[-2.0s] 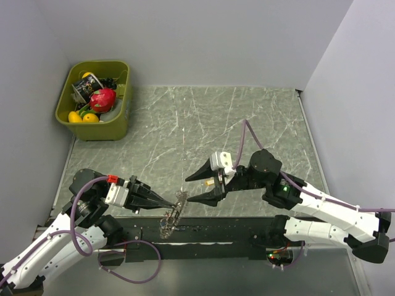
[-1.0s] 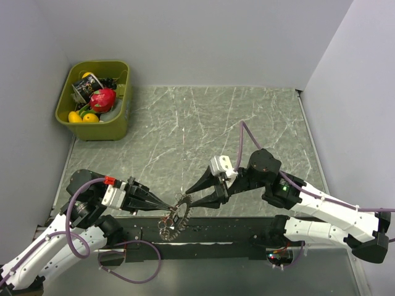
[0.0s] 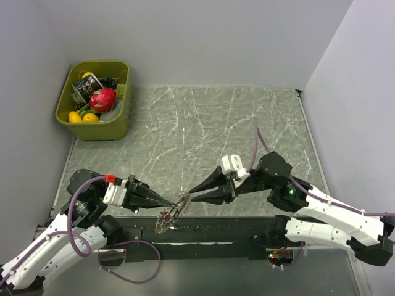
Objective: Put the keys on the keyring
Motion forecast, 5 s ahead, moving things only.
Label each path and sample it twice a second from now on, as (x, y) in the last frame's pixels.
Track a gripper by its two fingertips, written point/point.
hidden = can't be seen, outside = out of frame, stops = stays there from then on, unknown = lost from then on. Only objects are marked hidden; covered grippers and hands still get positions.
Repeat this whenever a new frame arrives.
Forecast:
large metal keyring with keys: (174, 212) (176, 207) (175, 203) (177, 208) (165, 226) (161, 231) (164, 228) (169, 221) (188, 196) (187, 193) (191, 190)
robot's left gripper: (173, 204)/(173, 204) (173, 199)/(173, 199) (174, 195)/(174, 195) (172, 201)/(172, 201) (162, 218)/(162, 218) (154, 225)/(154, 225) (154, 225)/(154, 225) (163, 216)/(163, 216) (188, 185)/(188, 185) stops
robot's right gripper: (190, 198)/(189, 192) (185, 200)/(185, 194) (187, 200)/(186, 187) (192, 200)/(192, 177) (198, 203)/(197, 178) (196, 206)/(195, 181) (194, 207)/(191, 184) (187, 198)/(187, 179) (196, 167)/(203, 157) (197, 173)/(205, 164) (199, 174)/(208, 165)

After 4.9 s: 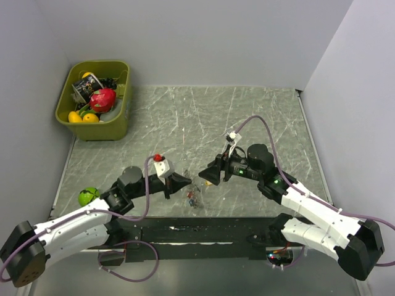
large metal keyring with keys: (193, 190) (184, 190) (183, 191) (183, 191) (183, 191) (183, 191) (185, 190) (186, 190) stops
robot's left gripper: (191, 181)/(191, 181) (172, 178)/(177, 182) (162, 168)/(178, 174) (159, 161)/(177, 160) (145, 168)/(159, 160) (157, 176)/(164, 170) (165, 175)/(169, 171) (173, 178)/(173, 178) (167, 179)/(175, 176) (166, 177)/(172, 174) (160, 175)/(166, 172)
robot's right gripper: (199, 173)/(208, 165) (201, 179)/(211, 170) (200, 179)/(212, 170) (197, 187)/(210, 180) (188, 185)/(201, 179) (175, 178)/(181, 176) (176, 183)/(176, 183) (182, 182)/(182, 182) (185, 177)/(185, 177) (178, 172)/(182, 171) (175, 175)/(179, 174)

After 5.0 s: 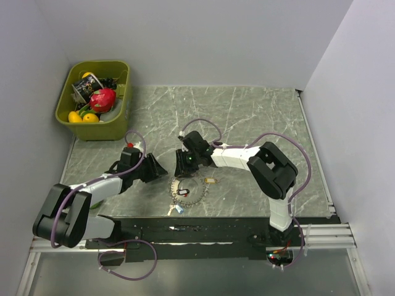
large metal keyring with keys: (188, 191) (188, 191) (188, 190) (187, 187) (185, 182) (183, 183) stops
robot's left gripper: (161, 175)/(167, 173) (161, 176)/(167, 174) (161, 175)/(167, 172) (160, 166)/(166, 164) (165, 162)/(169, 162) (164, 158)/(167, 161) (155, 159)/(161, 158) (161, 166)/(166, 163) (168, 164)/(172, 162) stops
robot's right gripper: (176, 175)/(180, 175) (173, 174)/(176, 174) (175, 174)/(175, 174) (176, 164)/(176, 164) (177, 165)/(177, 165) (178, 162)/(178, 162) (171, 164)/(176, 161) (169, 168)/(176, 166) (170, 162)/(176, 161) (171, 163)/(175, 163) (173, 167)/(177, 167)

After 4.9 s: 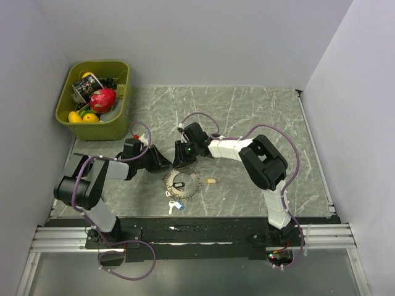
large metal keyring with keys: (182, 184) (183, 186) (183, 187) (183, 186) (182, 182) (183, 179) (180, 176) (187, 186) (188, 193) stops
robot's left gripper: (169, 165)/(171, 164) (172, 166)/(174, 165) (172, 163)/(175, 162) (169, 164)/(172, 163) (169, 163)/(172, 164) (166, 156)/(169, 158) (173, 161)/(175, 164) (180, 167)/(181, 170) (180, 166)/(180, 166) (178, 165)/(182, 169) (182, 173)/(192, 178)
robot's right gripper: (173, 167)/(177, 166) (174, 169)/(175, 169) (174, 171)/(174, 171) (175, 166)/(175, 166) (177, 164)/(177, 164) (180, 163)/(180, 163) (180, 163)/(180, 163) (181, 164)/(181, 164) (181, 162)/(181, 162) (195, 168)/(197, 167) (207, 190)/(217, 185)

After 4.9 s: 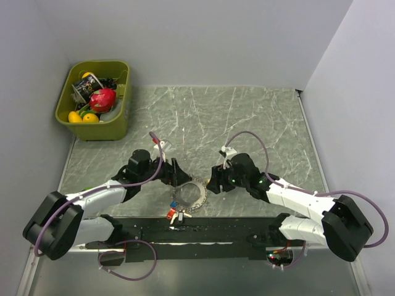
large metal keyring with keys: (189, 195) (188, 195) (188, 195) (189, 195) (196, 194) (200, 195) (199, 193) stops
robot's left gripper: (181, 173)/(191, 178) (181, 170)/(192, 175) (181, 170)/(192, 175) (181, 169)/(192, 175) (181, 163)/(188, 173) (186, 172)/(187, 181) (192, 175)/(192, 183) (195, 177)/(194, 185) (197, 183)/(197, 183) stops
robot's right gripper: (207, 187)/(217, 183) (204, 199)/(210, 196) (203, 201)/(207, 198) (206, 198)/(206, 198) (198, 180)/(198, 180) (200, 181)/(200, 181) (198, 182)/(198, 182) (196, 181)/(196, 181) (196, 181)/(196, 181) (197, 179)/(197, 178) (197, 174)/(197, 174)

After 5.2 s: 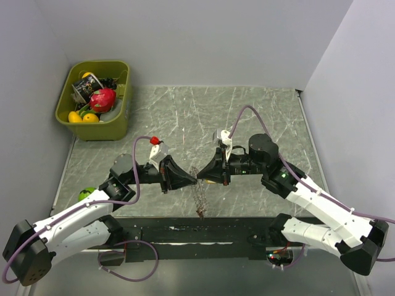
large metal keyring with keys: (198, 192) (200, 189) (199, 192) (197, 193) (196, 193) (196, 190) (197, 184) (198, 188) (198, 190) (200, 196) (201, 199)
robot's left gripper: (197, 181)/(197, 181) (197, 180)/(197, 180) (198, 179)/(198, 179) (196, 177)/(196, 177) (196, 177)/(196, 177) (195, 176)/(195, 176) (195, 176)/(195, 176) (192, 167)/(195, 179) (194, 170)/(196, 181) stops
robot's right gripper: (197, 175)/(197, 175) (197, 174)/(197, 174) (197, 174)/(197, 174) (201, 176)/(204, 165) (200, 182)/(202, 170) (197, 179)/(198, 172) (197, 177)/(197, 177) (197, 176)/(197, 176) (200, 182)/(200, 182) stops

